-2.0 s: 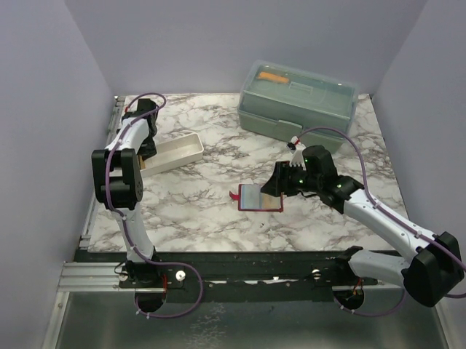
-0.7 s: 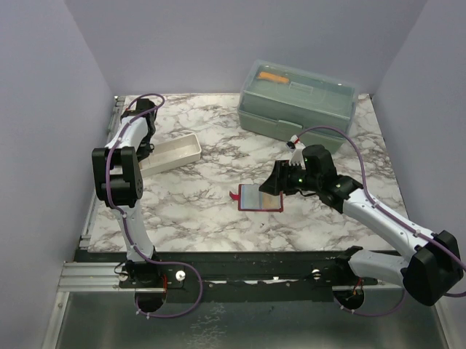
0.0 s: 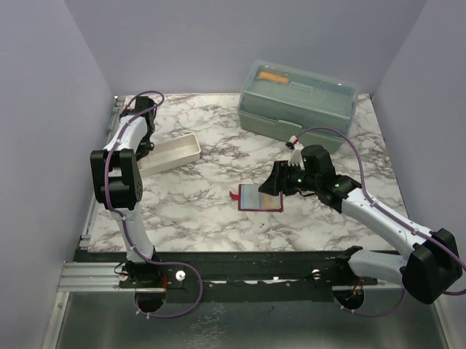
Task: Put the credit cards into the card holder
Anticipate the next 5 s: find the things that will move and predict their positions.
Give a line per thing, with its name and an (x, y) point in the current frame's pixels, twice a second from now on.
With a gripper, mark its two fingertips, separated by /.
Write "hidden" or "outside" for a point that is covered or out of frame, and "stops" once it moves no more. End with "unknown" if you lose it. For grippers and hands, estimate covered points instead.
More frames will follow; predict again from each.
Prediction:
white rectangular tray: (164, 154) (164, 154) (164, 154) (164, 154) (164, 154) (164, 154) (168, 153) (175, 151) (174, 152) (171, 153) (170, 153)
gold credit card with black stripe: hidden hidden (140, 162) hidden hidden hidden hidden (148, 159) (149, 159) hidden hidden
robot's left gripper: (133, 160)/(135, 160) (132, 159)/(135, 159) (127, 161)/(138, 160) (125, 166)/(137, 166) (125, 166)/(136, 165) (125, 165)/(135, 165) (129, 166)/(137, 165) (136, 162)/(153, 160) (134, 166)/(150, 165) (132, 164)/(145, 163) (134, 162)/(141, 162)

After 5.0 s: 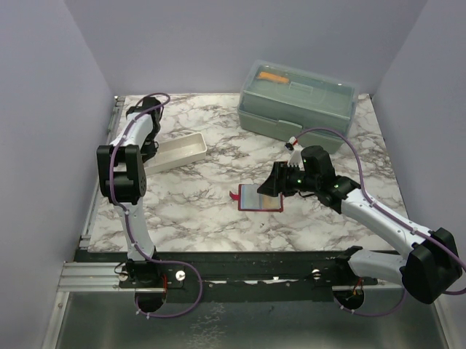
gold credit card with black stripe: hidden hidden (149, 143) (206, 134) (247, 161) (254, 163) (263, 176) (269, 203) stops
robot's left gripper: (134, 162)/(141, 162) (137, 158)/(138, 158) (148, 140)/(148, 140) (212, 142)/(212, 142) (249, 162)/(249, 162) (255, 164)/(255, 164) (257, 178)/(260, 174) (241, 196)/(255, 192) (236, 199)/(247, 196) stops
robot's right gripper: (258, 190)/(268, 189) (258, 190)/(268, 190) (259, 192)/(269, 192) (256, 185)/(264, 187) (259, 173)/(262, 175) (261, 172)/(262, 172) (266, 178)/(266, 178) (275, 206)/(275, 206) stops

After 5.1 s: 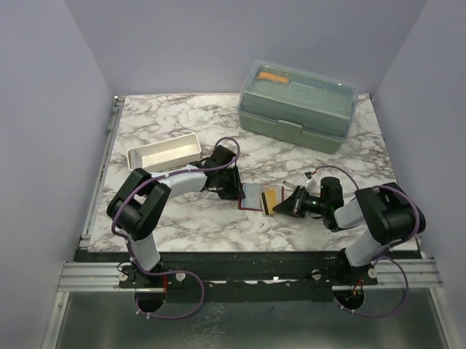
gold credit card with black stripe: (269, 201) (268, 200) (268, 196) (266, 195) (263, 195) stops
robot's left gripper: (237, 198)/(244, 196) (238, 198)/(243, 197) (240, 200)/(244, 199) (241, 200)/(245, 199) (241, 201)/(245, 200) (241, 201)/(244, 201) (237, 202)/(243, 201) (239, 201)/(249, 198) (245, 198)/(256, 195) (251, 198)/(260, 195) (277, 196)/(287, 193)
robot's right gripper: (274, 208)/(274, 208) (272, 207)/(272, 207) (271, 200)/(271, 200) (266, 200)/(267, 202) (267, 191)/(275, 194) (256, 194)/(260, 195) (261, 199)/(266, 200) (264, 201)/(264, 201) (264, 200)/(264, 200) (266, 201)/(266, 201) (293, 189)/(297, 191)

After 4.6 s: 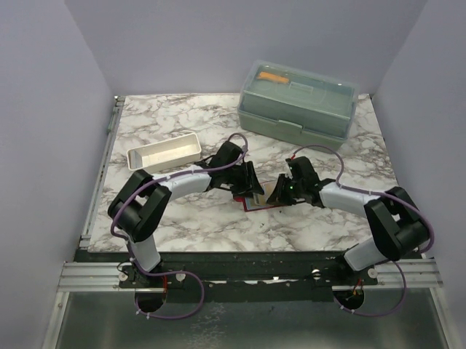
robot's left gripper: (255, 195)/(264, 192) (275, 196)/(286, 193) (243, 204)/(256, 200) (243, 201)/(254, 197) (246, 198)/(257, 194) (248, 198)/(258, 194) (250, 197)/(260, 193) (254, 196)/(264, 192) (269, 187)/(279, 184) (272, 186)/(284, 182) (245, 198)/(257, 194)
robot's right gripper: (268, 201)/(269, 201) (293, 190)/(298, 191) (268, 199)/(274, 200) (263, 198)/(266, 199) (264, 199)/(264, 199) (264, 198)/(264, 198) (263, 198)/(264, 198) (263, 197)/(267, 198) (274, 192)/(284, 195) (283, 191)/(295, 194) (263, 199)/(273, 199)

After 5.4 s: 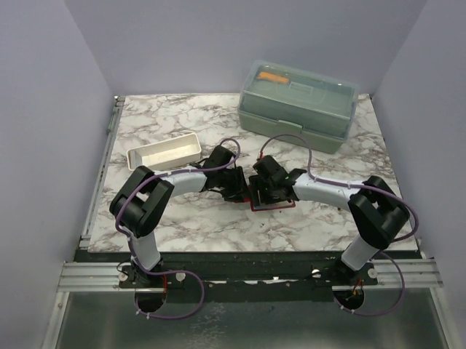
robot's left gripper: (244, 200)/(252, 197) (244, 200)/(246, 199) (242, 198)/(246, 197) (250, 189)/(260, 184) (254, 188)/(264, 184) (255, 188)/(262, 186) (254, 188)/(264, 185) (246, 188)/(259, 187) (189, 167)/(207, 159) (137, 168)/(157, 158) (123, 162)/(142, 157)
robot's right gripper: (254, 202)/(271, 199) (256, 202)/(268, 200) (259, 197)/(263, 197) (263, 196)/(265, 196) (265, 195)/(266, 195) (267, 196)/(269, 196) (273, 200)/(281, 201) (279, 197)/(291, 198) (260, 201)/(263, 201) (265, 195)/(269, 194) (266, 198)/(271, 197)

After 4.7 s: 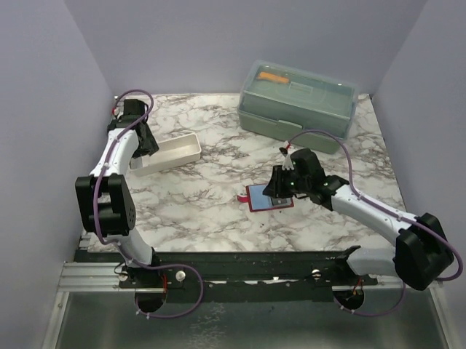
robot's left gripper: (128, 162)/(148, 154) (122, 165)/(141, 162) (119, 168)/(136, 167) (121, 167)/(132, 165) (122, 165)/(130, 164) (119, 165)/(134, 163) (118, 162)/(133, 161) (119, 156)/(129, 155) (117, 158)/(133, 156) (118, 161)/(130, 160) (121, 160)/(126, 159)

